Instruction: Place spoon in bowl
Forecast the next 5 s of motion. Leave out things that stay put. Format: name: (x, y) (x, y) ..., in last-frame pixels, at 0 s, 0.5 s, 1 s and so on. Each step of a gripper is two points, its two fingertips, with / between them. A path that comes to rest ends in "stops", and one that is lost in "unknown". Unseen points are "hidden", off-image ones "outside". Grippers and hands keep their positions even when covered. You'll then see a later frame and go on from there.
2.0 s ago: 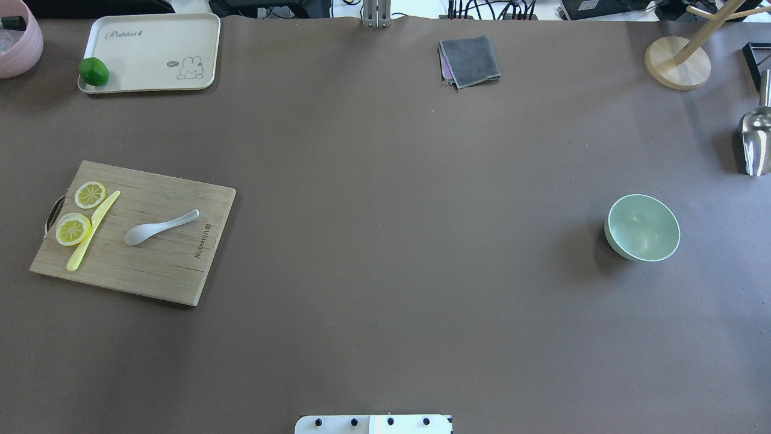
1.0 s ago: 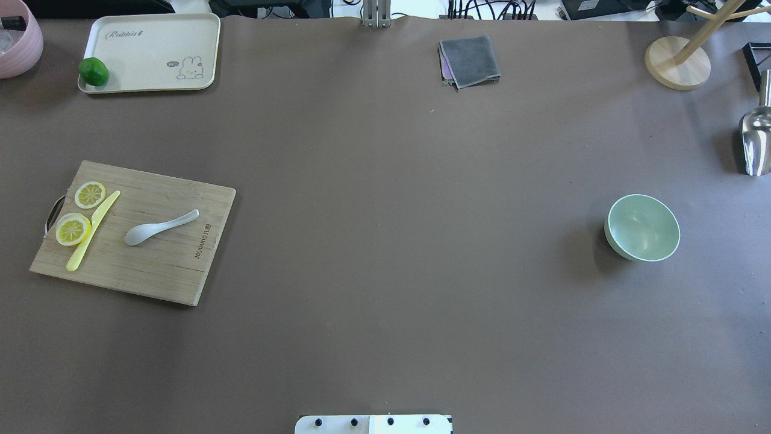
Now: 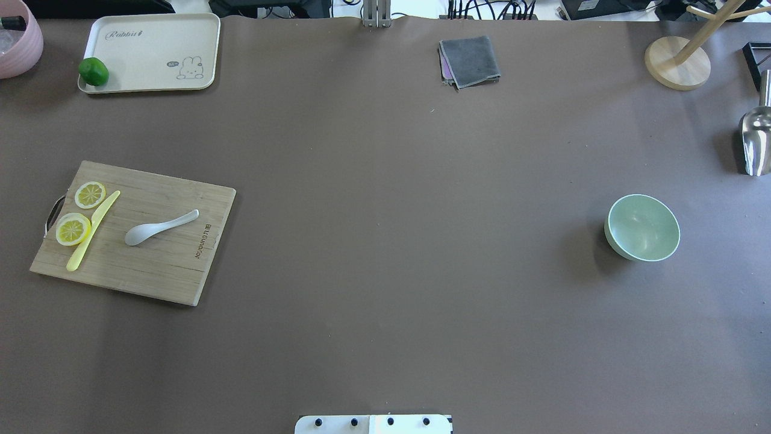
light green bowl: (642, 228) (642, 228) (642, 228) (642, 228) (642, 228) (642, 228) (642, 228) (642, 228) (641, 228) (632, 232) (615, 224)
robot's right gripper: outside outside outside outside outside (701, 180)/(747, 182) (664, 202)/(706, 205) (649, 229)/(692, 228) (652, 235)/(690, 235) (655, 238)/(662, 238) (645, 235)/(647, 236)

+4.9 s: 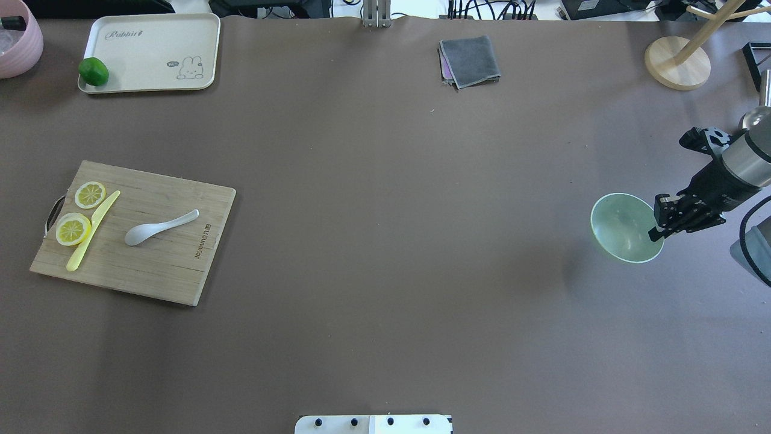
light green bowl: (626, 228) (558, 212) (467, 221) (425, 237) (400, 244) (377, 251) (373, 250) stops
robot's left gripper: outside outside outside outside outside/(26, 216) (44, 218)/(84, 218) (69, 223)/(109, 225) (116, 238)/(156, 248) (122, 233)/(158, 250) (98, 208)/(131, 238) (130, 219)/(155, 254)
robot's right gripper: (650, 237)/(651, 237) (578, 223)/(580, 224) (496, 233)/(498, 233) (456, 249)/(458, 249) (425, 263)/(426, 264) (407, 262)/(409, 262) (397, 259)/(403, 261) (390, 238)/(424, 250) (412, 219)/(454, 235) (436, 214)/(477, 230) (455, 205)/(496, 221)

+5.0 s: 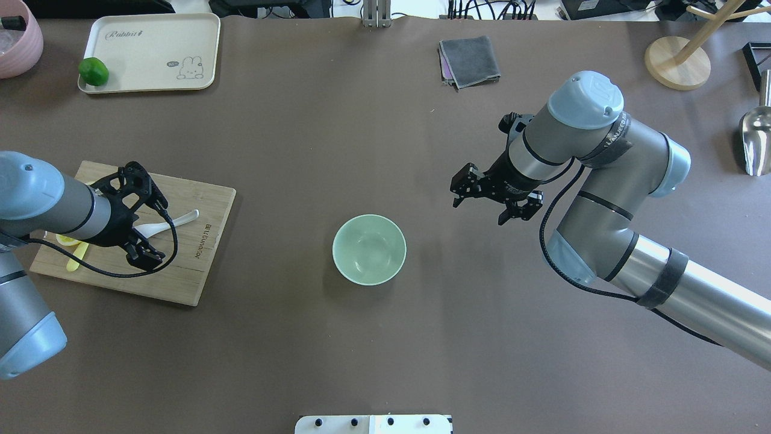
robot's left gripper: (134, 220)/(157, 255) (145, 224)/(167, 260) (145, 225)/(164, 262) (142, 219)/(160, 255) (142, 206)/(160, 242) (145, 213)/(160, 244) (147, 223)/(157, 243) (146, 225)/(156, 244) (145, 223)/(157, 245) (146, 226)/(156, 245) (149, 226)/(155, 238)
robot's right gripper: (458, 203)/(499, 219) (511, 175)/(555, 181) (590, 189)/(634, 179) (609, 195)/(653, 184) (619, 194)/(663, 183) (626, 193)/(670, 182) stops

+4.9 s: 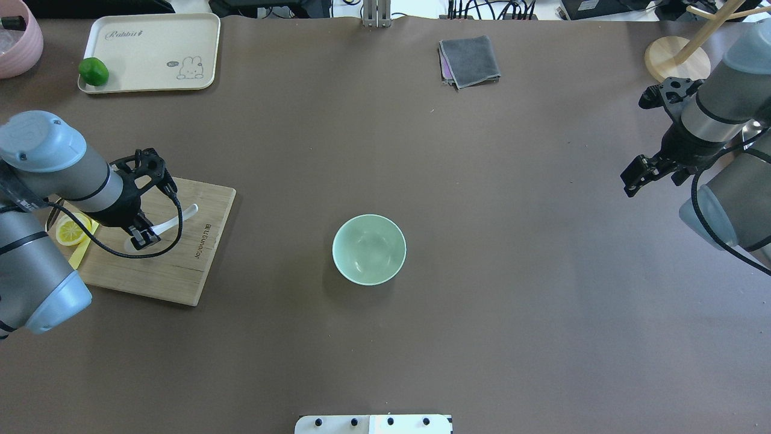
white soup spoon: (159, 229) (178, 218) (227, 221) (286, 231) (334, 233) (360, 228) (369, 236) (375, 241) stops
robot's left gripper: (148, 228)/(155, 240) (165, 217)/(173, 229) (215, 227)/(226, 235) (275, 244)/(288, 248) (329, 240)/(343, 242) (352, 235)/(366, 236) (357, 239)/(372, 240) (342, 241)/(384, 245) (310, 227)/(351, 231) (200, 156)/(237, 164) (6, 136)/(46, 151)
robot's right gripper: (629, 193)/(672, 182) (646, 188)/(690, 177) (696, 197)/(741, 187) (723, 208)/(770, 199) (730, 210)/outside (734, 211)/outside (734, 210)/outside (734, 211)/outside (737, 214)/outside (743, 216)/outside (764, 229)/outside

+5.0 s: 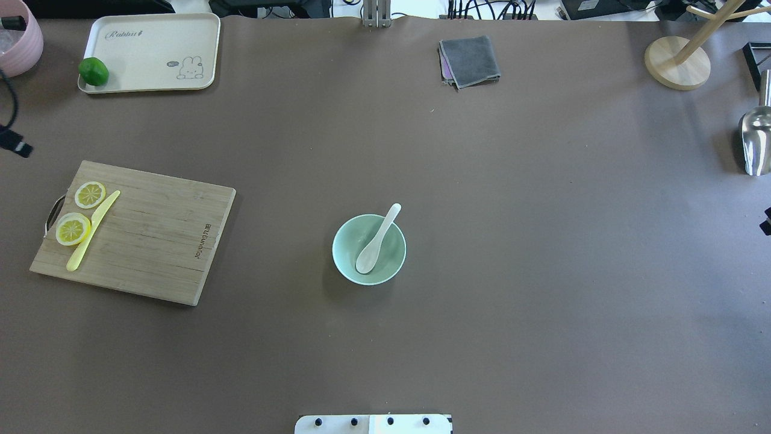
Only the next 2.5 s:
robot's left gripper: outside/(26, 154) outside outside outside outside outside
robot's right gripper: (767, 232)/outside outside outside outside outside outside

